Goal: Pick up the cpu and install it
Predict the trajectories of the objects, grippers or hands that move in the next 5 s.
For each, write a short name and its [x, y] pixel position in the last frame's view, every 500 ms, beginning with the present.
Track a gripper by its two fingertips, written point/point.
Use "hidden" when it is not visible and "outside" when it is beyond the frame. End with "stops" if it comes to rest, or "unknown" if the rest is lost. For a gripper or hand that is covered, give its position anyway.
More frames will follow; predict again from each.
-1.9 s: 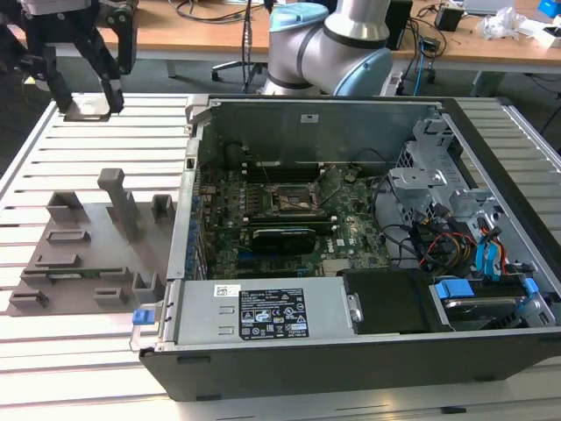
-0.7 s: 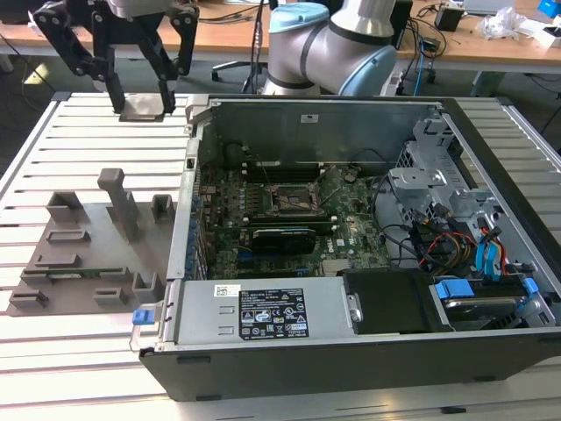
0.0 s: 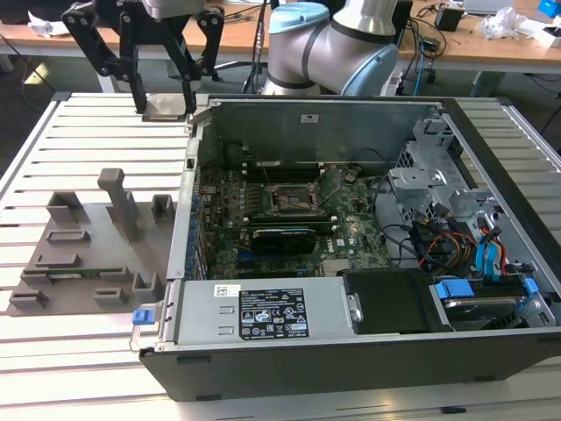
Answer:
silver square CPU: [165, 108] [186, 108] [207, 108] [227, 109] [242, 112] [252, 118] [256, 122] [262, 125] [267, 128] [279, 131] [287, 134]
gripper: [194, 139]/[155, 139] [210, 138]/[172, 139] [228, 138]/[190, 138] [247, 137]/[210, 138] [260, 140]/[223, 140] [268, 145]/[233, 145] [272, 146]/[238, 146] [276, 146]/[244, 146] [281, 149]/[250, 149] [291, 150]/[260, 150] [299, 153]/[268, 153]

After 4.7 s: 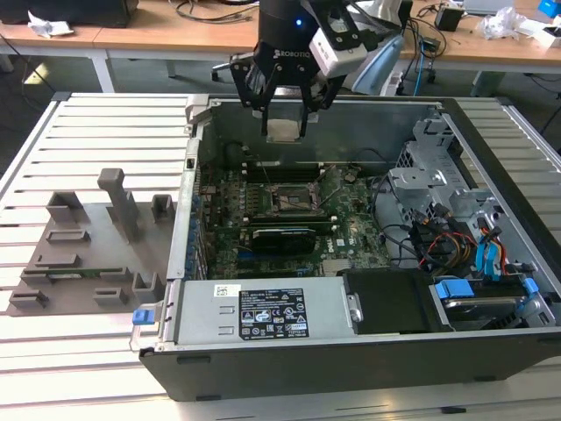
silver square CPU: [283, 132] [289, 136] [294, 140] [296, 143] [297, 146] [299, 147] [300, 150] [301, 153] [302, 157] stops
gripper: [295, 151]/[264, 151] [301, 155]/[271, 154] [305, 159]/[275, 159] [307, 162]/[278, 162] [307, 160]/[279, 160] [308, 161]/[280, 161] [309, 163]/[282, 163] [311, 166]/[284, 166] [310, 169]/[284, 169] stops

